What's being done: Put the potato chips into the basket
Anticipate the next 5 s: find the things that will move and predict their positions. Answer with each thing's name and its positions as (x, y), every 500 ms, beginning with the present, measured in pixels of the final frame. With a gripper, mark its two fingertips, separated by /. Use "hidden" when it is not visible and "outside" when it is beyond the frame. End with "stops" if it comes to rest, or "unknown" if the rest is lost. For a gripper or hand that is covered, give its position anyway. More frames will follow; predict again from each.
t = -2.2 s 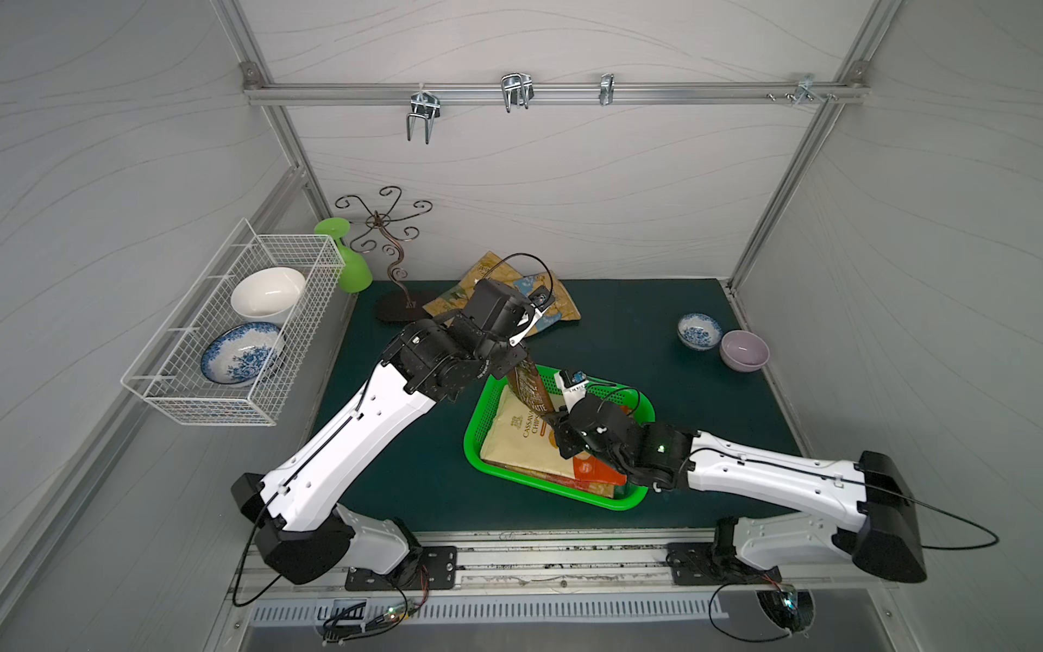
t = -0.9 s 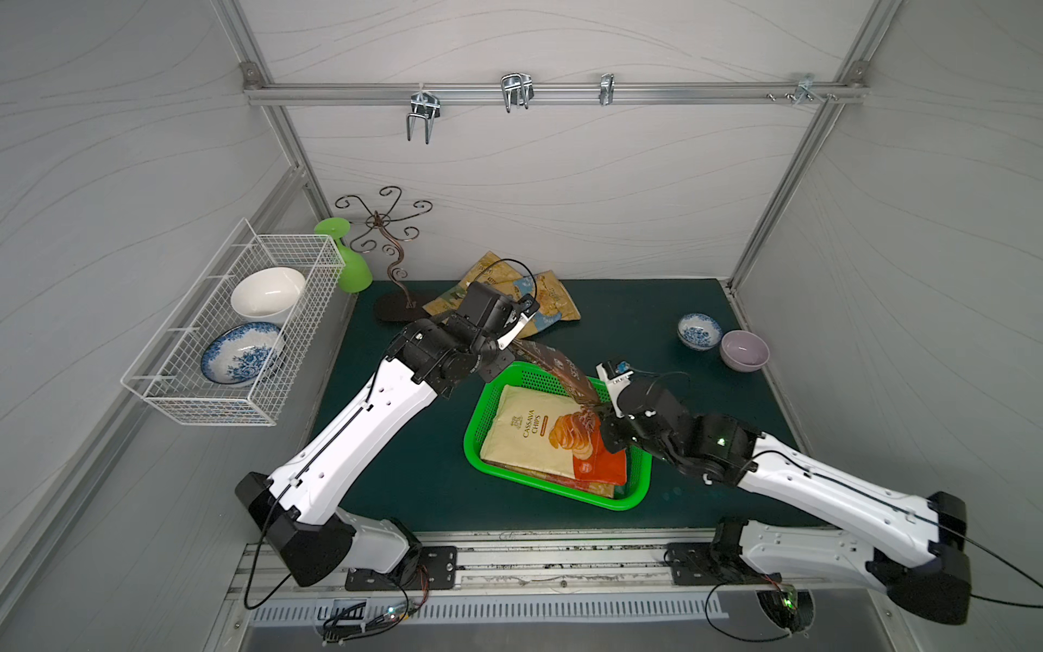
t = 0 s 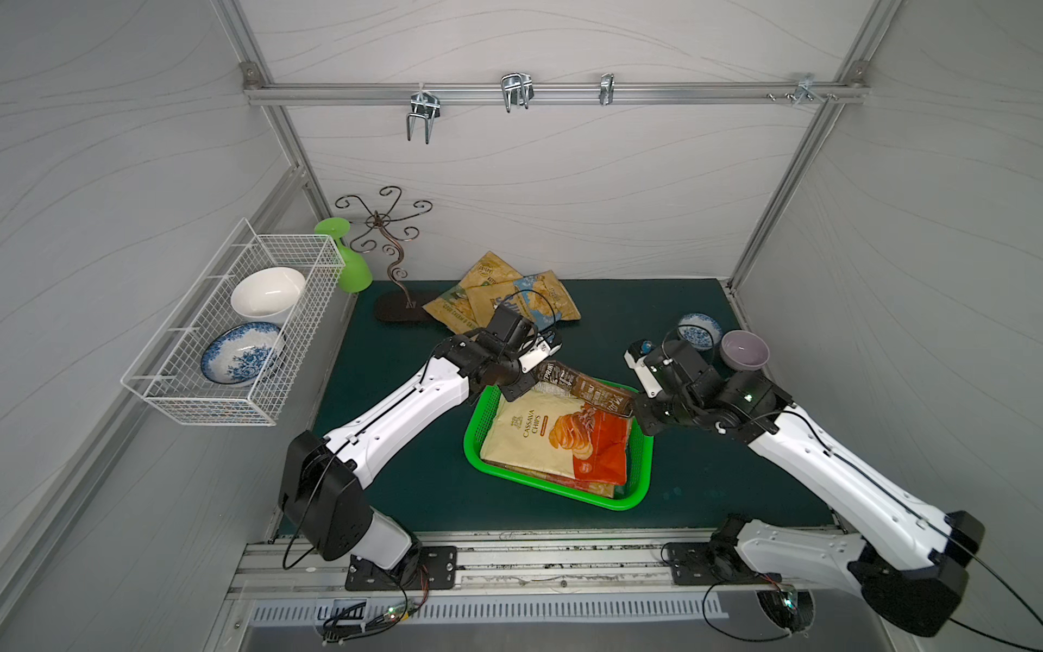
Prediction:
brown Kettle sea salt chips bag: (583, 386) (577, 391) (570, 417) (566, 419) stops
robot's left gripper: (524, 372)/(524, 372) (519, 380)/(519, 380) (491, 381)/(509, 415) (487, 400)/(502, 430) (493, 420)/(505, 444) (474, 380)/(500, 413) (427, 406)/(464, 421) stops
robot's right gripper: (637, 404)/(638, 403) (626, 407)/(628, 406) (616, 429)/(636, 418) (591, 434)/(605, 430) (600, 455)/(612, 453) (588, 404)/(610, 400) (584, 329)/(604, 336) (576, 313)/(591, 322) (574, 311)/(587, 319) (567, 304)/(577, 312) (568, 307)/(570, 308)

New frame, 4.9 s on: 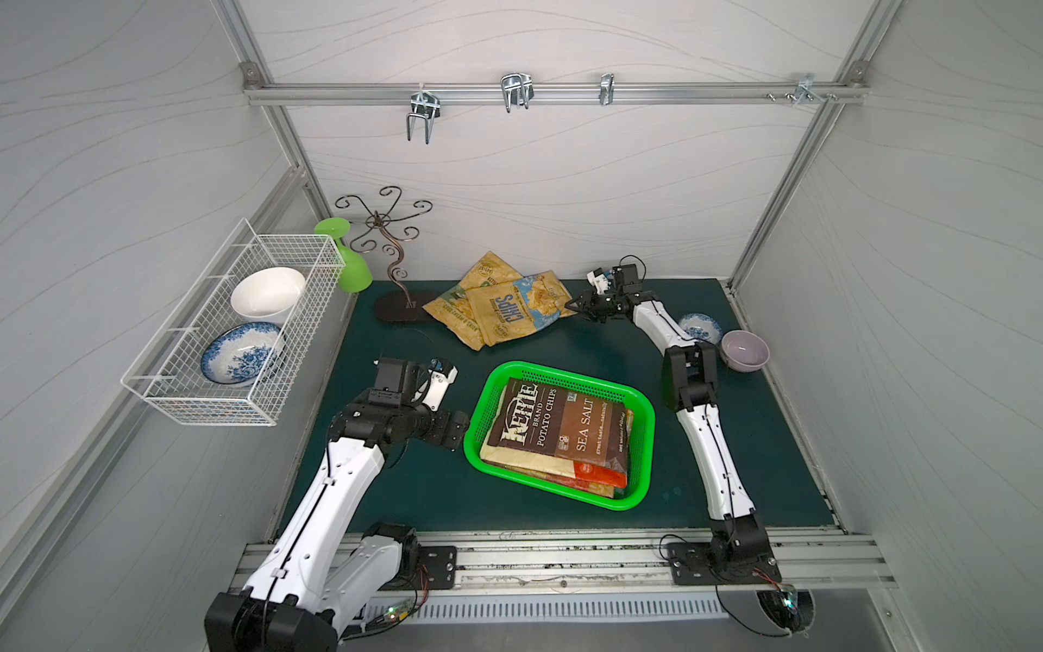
tan and blue chips bag: (523, 306) (525, 307) (539, 305) (552, 309) (539, 327) (543, 348) (543, 355) (543, 362) (536, 369) (534, 395) (541, 413)
robot's right gripper: (567, 305)/(571, 309) (571, 308)/(571, 308) (566, 280)/(566, 280) (583, 262)/(583, 262) (575, 281)/(575, 281) (568, 317)/(568, 317) (578, 311)/(578, 311) (578, 325)/(578, 325) (567, 323)/(567, 323) (566, 363)/(566, 363) (583, 408)/(587, 406)

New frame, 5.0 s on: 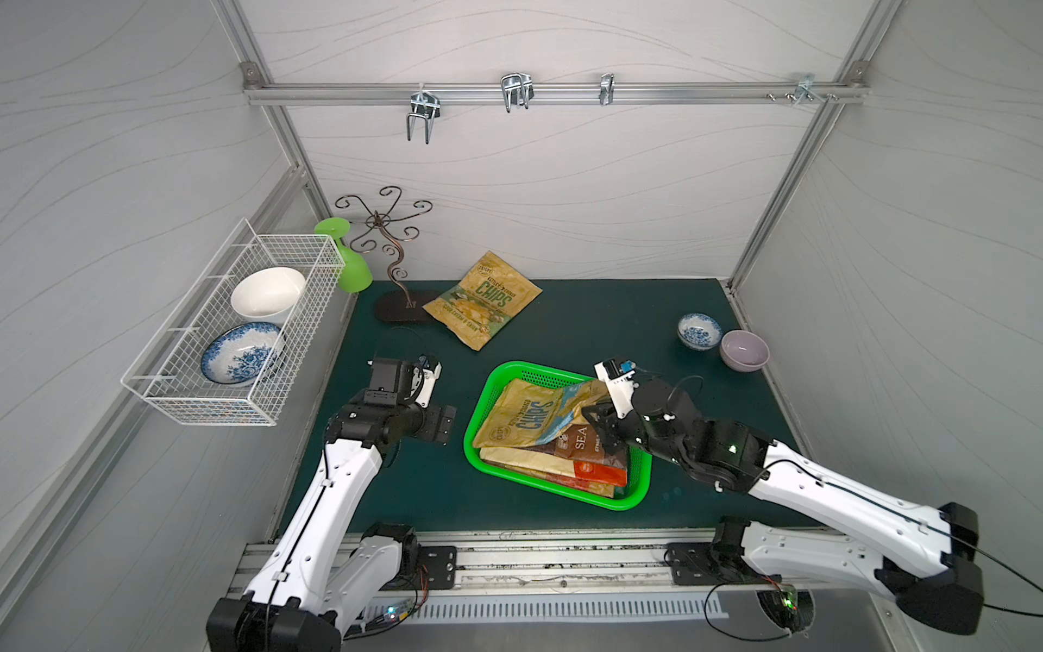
robot's left gripper: (413, 407)/(453, 419) (414, 407)/(453, 419) (430, 410)/(464, 423) (453, 411)/(480, 428) (472, 410)/(493, 429) (471, 422)/(492, 442) (464, 386)/(490, 406) (443, 364)/(473, 365) (444, 347)/(469, 341) (447, 341)/(469, 334) (453, 333)/(467, 327)
robot's right gripper: (584, 411)/(590, 408) (610, 423)/(629, 412) (575, 444)/(592, 437) (586, 462)/(603, 458) (590, 415)/(605, 417) (595, 399)/(608, 405) (608, 386)/(627, 389) (621, 385)/(640, 385) (627, 392)/(646, 393) (631, 396)/(650, 397) (636, 402)/(656, 402)

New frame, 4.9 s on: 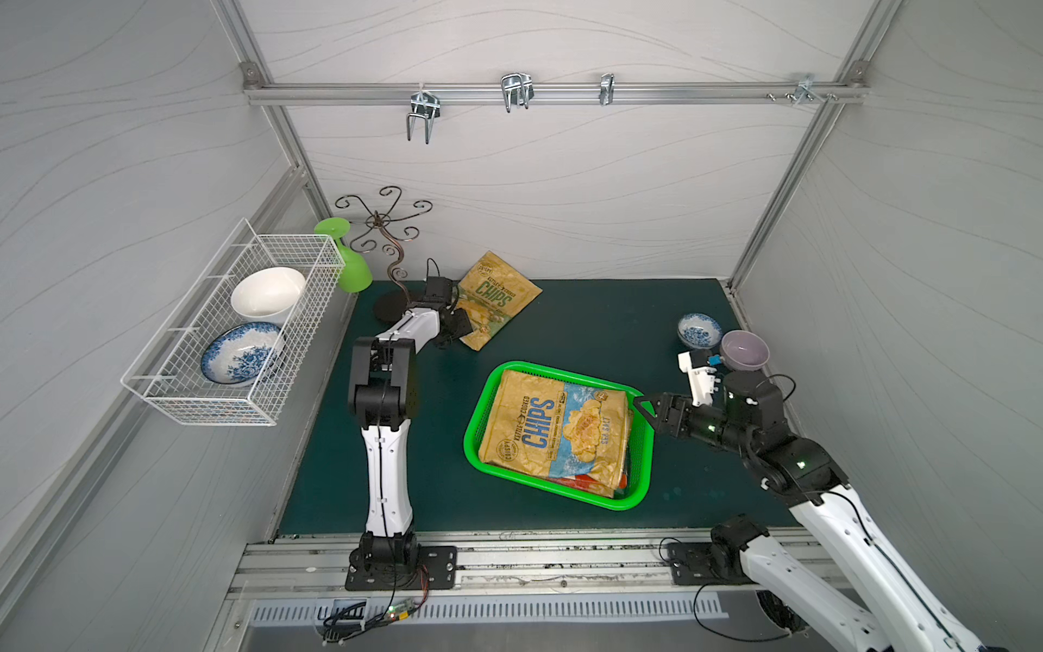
tan and green chips bag: (482, 300) (486, 300) (488, 311) (495, 316) (504, 321) (518, 338) (531, 355) (535, 359) (526, 358) stops
robot's left gripper: (451, 335)/(469, 328) (462, 330)/(462, 330) (463, 303)/(464, 303) (474, 287)/(475, 287) (491, 257)/(491, 257) (513, 284)/(513, 284) (520, 316)/(520, 316) (526, 313)/(526, 313) (525, 311)/(525, 311) (521, 317)/(521, 317) (520, 319)/(520, 319)
robot's right gripper: (635, 401)/(655, 401) (638, 401)/(657, 401) (641, 403)/(660, 402) (641, 406)/(659, 404) (638, 411)/(656, 409) (622, 409)/(635, 410) (600, 400)/(607, 405) (580, 395)/(586, 400) (564, 387)/(570, 391) (547, 380)/(549, 383) (541, 379)/(542, 383)

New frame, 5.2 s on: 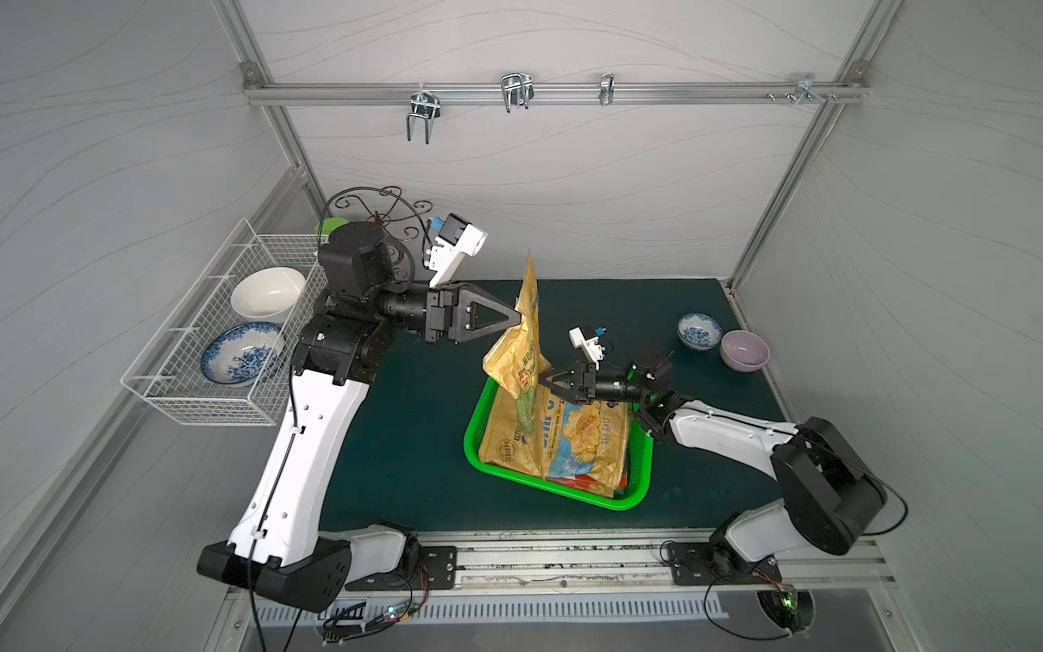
tan and green chips bag: (521, 354) (515, 354) (537, 365) (555, 384) (555, 419) (558, 428) stops
robot's left gripper: (520, 320)/(520, 320) (519, 325)/(519, 325) (514, 321)/(514, 321) (506, 366)/(506, 366) (492, 409)/(492, 409) (495, 421)/(495, 421) (494, 421)/(494, 421) (486, 412)/(498, 428) (490, 410)/(501, 428) (488, 422)/(499, 439) (487, 427)/(499, 444)
robot's right gripper: (540, 380)/(541, 384) (543, 378)/(543, 379) (565, 374)/(565, 374) (610, 376)/(610, 376) (625, 395)/(625, 395) (634, 400)/(634, 400) (632, 403)/(632, 403) (634, 399)/(640, 403) (615, 391)/(626, 396) (585, 408)/(605, 414) (594, 406)/(614, 412)

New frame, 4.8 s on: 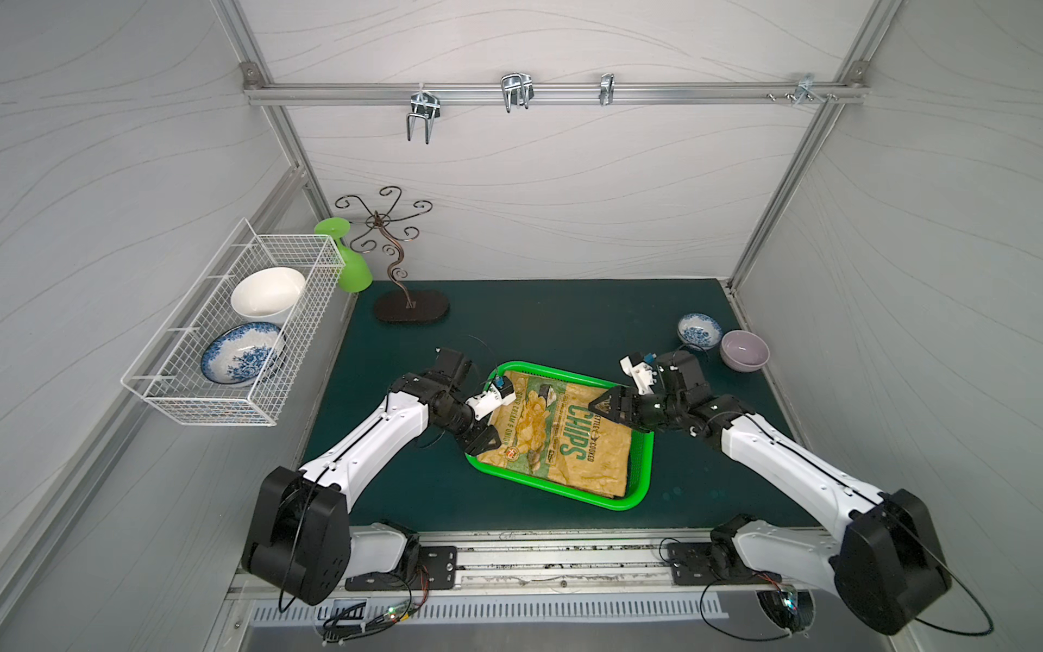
robot's left gripper: (487, 426)/(498, 444) (484, 419)/(498, 440) (459, 383)/(490, 411) (418, 379)/(457, 388) (402, 388)/(441, 390) (409, 378)/(446, 379) stops
robot's right gripper: (592, 406)/(611, 413) (601, 401)/(621, 404) (612, 393)/(638, 388) (643, 396)/(676, 390) (648, 408)/(682, 402) (649, 413)/(683, 405) (654, 418)/(690, 409) (649, 404)/(686, 397) (644, 372)/(681, 365) (661, 379)/(697, 376) (659, 374)/(695, 370)

